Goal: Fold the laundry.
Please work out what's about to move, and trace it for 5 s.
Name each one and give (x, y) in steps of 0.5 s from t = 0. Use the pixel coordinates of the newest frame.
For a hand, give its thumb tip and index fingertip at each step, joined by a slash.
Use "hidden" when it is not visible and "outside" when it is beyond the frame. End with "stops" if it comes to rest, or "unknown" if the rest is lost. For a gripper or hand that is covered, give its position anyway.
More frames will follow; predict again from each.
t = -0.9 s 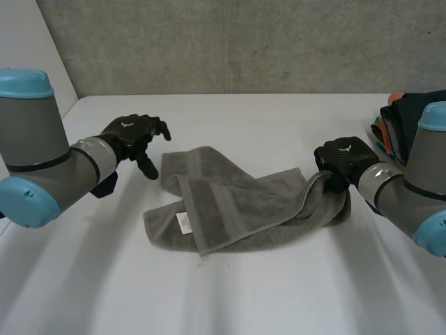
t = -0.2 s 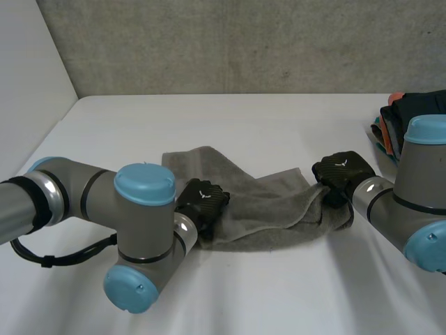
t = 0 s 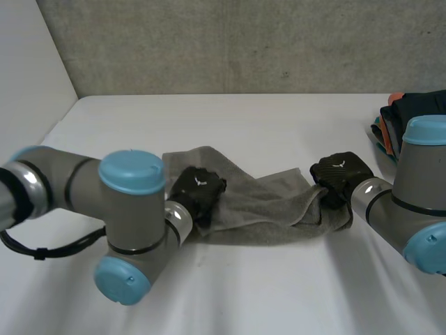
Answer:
gray towel: (242, 202) (236, 155) (206, 142) (209, 158) (212, 175) (216, 179) (221, 186) (222, 199) (222, 201) (222, 185) (222, 169)
left black robot hand: (206, 223)/(220, 195) (190, 117)/(196, 91) (166, 154)/(171, 135) (170, 175)/(178, 153) (173, 196)/(185, 171) (175, 195)/(185, 171) (143, 145)/(149, 126) (122, 124)/(126, 108) (121, 137)/(124, 123) (117, 144)/(120, 132) (113, 152)/(115, 141)
right black robot hand: (325, 202)/(317, 184) (339, 131)/(336, 113) (266, 146)/(252, 128) (274, 177)/(261, 159) (283, 207)/(270, 189) (304, 192)/(294, 175) (290, 171)/(274, 149) (312, 191)/(290, 160) (346, 214)/(324, 182) (338, 206)/(322, 182) (329, 198)/(319, 182)

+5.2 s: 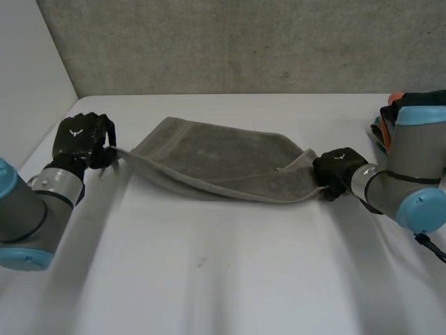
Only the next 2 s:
gray towel: (222, 163) (226, 142) (229, 132) (232, 105) (237, 17)
left black robot hand: (111, 155)/(113, 145) (92, 115)/(93, 102) (82, 79)/(86, 64) (98, 73)/(103, 61) (77, 19)/(79, 6)
right black robot hand: (325, 195)/(318, 181) (371, 138)/(364, 124) (408, 80)/(400, 63) (376, 57)/(369, 44) (387, 6)/(383, 0)

